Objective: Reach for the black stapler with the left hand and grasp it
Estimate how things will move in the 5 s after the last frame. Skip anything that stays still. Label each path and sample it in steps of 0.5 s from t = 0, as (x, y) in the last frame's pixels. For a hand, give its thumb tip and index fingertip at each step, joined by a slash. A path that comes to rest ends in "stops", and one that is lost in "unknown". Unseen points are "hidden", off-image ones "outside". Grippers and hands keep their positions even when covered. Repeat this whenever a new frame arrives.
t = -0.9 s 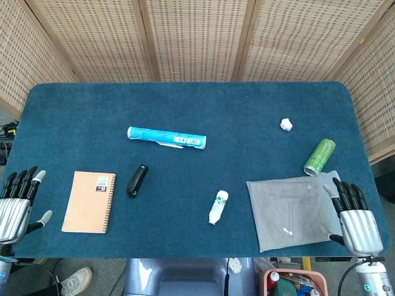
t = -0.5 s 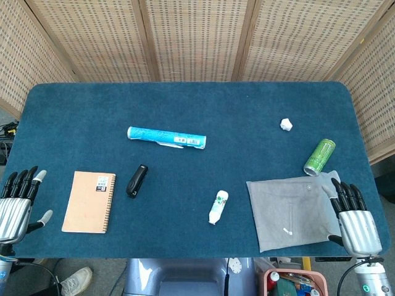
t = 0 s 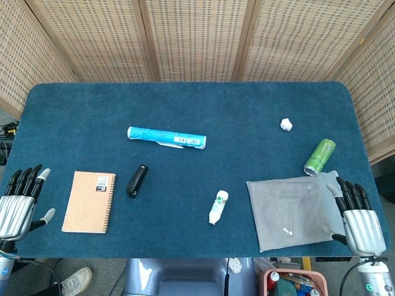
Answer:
black stapler: (137, 181) (137, 181) (137, 181) (137, 181) (137, 181) (137, 181) (138, 178) (132, 179) (112, 188) (87, 200) (83, 203)
left hand: (53, 210)/(49, 170) (68, 194)/(78, 155) (95, 185)/(118, 153) (110, 188)/(137, 162) (118, 188)/(146, 163) (123, 190)/(149, 168) (129, 186)/(148, 172) (127, 183)/(140, 175) (107, 191)/(121, 183) (83, 203)/(97, 194) (79, 206)/(93, 195)
right hand: (325, 226)/(328, 184) (329, 223)/(334, 182) (334, 221)/(340, 180) (340, 219)/(347, 178) (341, 218)/(349, 178) (342, 217)/(352, 177) (342, 217)/(352, 177) (342, 217)/(351, 177) (340, 218)/(348, 178) (337, 218)/(345, 178) (337, 218)/(346, 178)

